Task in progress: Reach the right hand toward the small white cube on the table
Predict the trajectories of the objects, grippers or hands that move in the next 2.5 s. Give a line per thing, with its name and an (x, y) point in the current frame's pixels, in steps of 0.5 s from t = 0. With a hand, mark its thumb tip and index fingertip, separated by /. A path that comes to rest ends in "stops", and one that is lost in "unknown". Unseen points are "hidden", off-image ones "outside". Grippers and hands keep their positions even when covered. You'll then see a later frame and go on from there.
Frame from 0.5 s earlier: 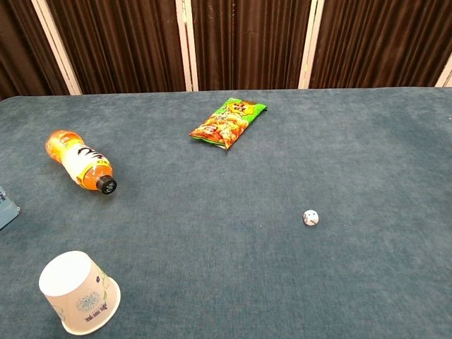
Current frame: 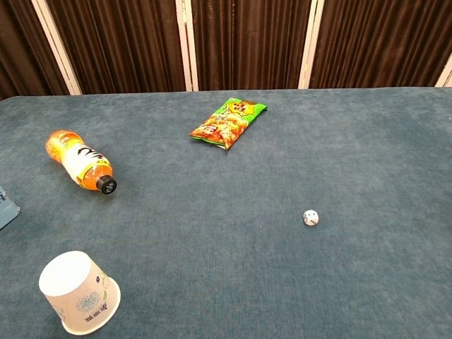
right robot hand: outside (389, 237)/(331, 196) (365, 242)/(313, 209) (360, 243)/(310, 213) (368, 241)/(318, 209) (386, 217)/(337, 186)

